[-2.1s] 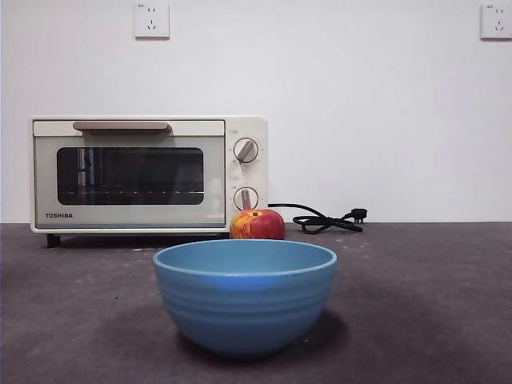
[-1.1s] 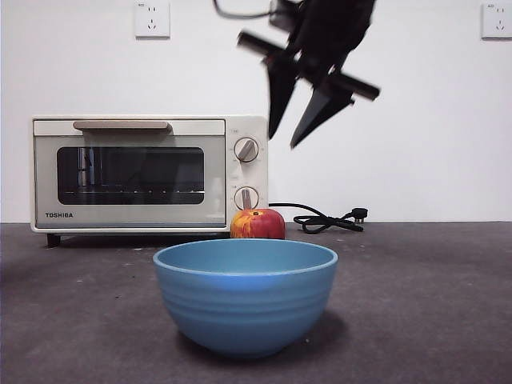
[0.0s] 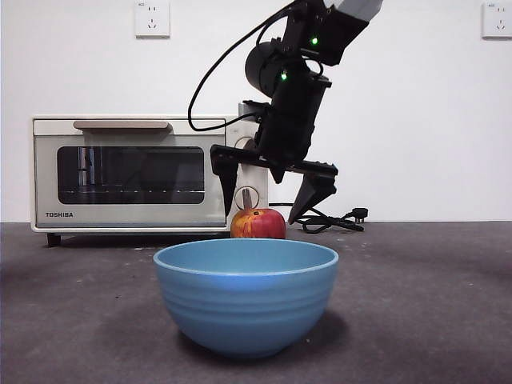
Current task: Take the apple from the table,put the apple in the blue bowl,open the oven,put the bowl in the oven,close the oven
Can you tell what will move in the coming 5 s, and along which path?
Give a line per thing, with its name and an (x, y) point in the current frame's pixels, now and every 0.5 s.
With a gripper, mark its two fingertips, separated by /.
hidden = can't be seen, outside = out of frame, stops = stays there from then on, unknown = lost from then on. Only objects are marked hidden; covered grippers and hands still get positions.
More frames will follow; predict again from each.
red-yellow apple: (258, 230) (259, 229) (278, 183) (301, 108) (271, 136) (242, 229) (249, 268) (250, 273) stops
left gripper: outside outside outside outside outside outside outside outside outside (54, 82)/(58, 79) (97, 104)/(101, 101)
right gripper: (226, 216)/(290, 223) (232, 238)/(286, 240) (246, 196)/(299, 197) (259, 122)/(329, 122) (210, 146)/(313, 157) (179, 246)/(290, 234) (189, 288)/(290, 282) (178, 257)/(286, 260) (246, 134)/(318, 147) outside outside

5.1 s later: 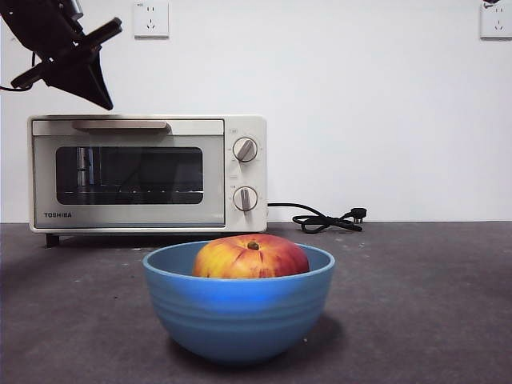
red-yellow apple: (252, 276) (252, 276) (252, 276) (252, 276) (252, 276) (252, 276) (252, 276) (252, 276) (252, 276) (250, 274) (215, 205)
blue bowl: (239, 300) (239, 300) (239, 300) (239, 300) (239, 300) (239, 300) (239, 300) (239, 300) (239, 300) (238, 297) (207, 222)
oven door with glass window: (130, 174) (130, 174) (125, 174) (122, 176) (115, 196) (108, 220) (106, 238) stops
left gripper: (109, 110)/(113, 107) (112, 122)/(116, 120) (114, 129)/(118, 127) (119, 134)/(124, 133) (95, 177)/(100, 175) (65, 228)/(70, 226) (54, 234)/(60, 231) outside outside outside outside
right gripper: outside outside outside outside outside outside outside (330, 145)/(355, 154) (305, 226)/(335, 237) (299, 265)/(321, 269) (272, 206)/(277, 208)

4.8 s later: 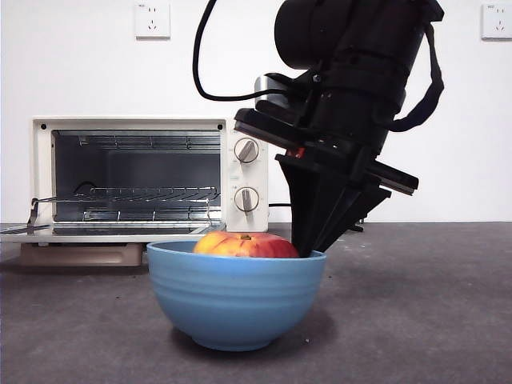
red-yellow apple: (246, 270) (177, 127) (135, 138) (167, 156) (178, 162) (172, 165) (165, 168) stops
blue bowl: (236, 292) (173, 139) (130, 147) (163, 163) (172, 169) (168, 173) (162, 176) stops
right gripper: (303, 266)/(310, 267) (233, 135)/(237, 137) (176, 146)/(179, 149) (203, 163)/(206, 166) (210, 168)/(214, 171) (202, 164)/(215, 172) (195, 151)/(223, 164) (207, 127)/(237, 137) (236, 49)/(267, 56) outside outside

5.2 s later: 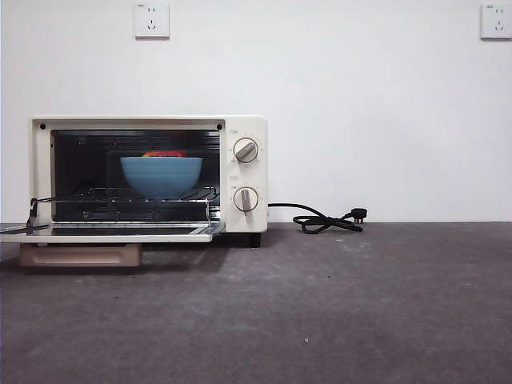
blue bowl: (162, 176) (162, 176) (162, 176) (162, 175) (165, 170) (170, 168) (172, 171) stops
oven door with glass window: (106, 238) (106, 238) (106, 238) (106, 236) (110, 211) (122, 177) (130, 174) stops
left gripper: outside outside outside outside outside (25, 153)/(27, 150) (36, 98)/(40, 95) outside outside outside outside

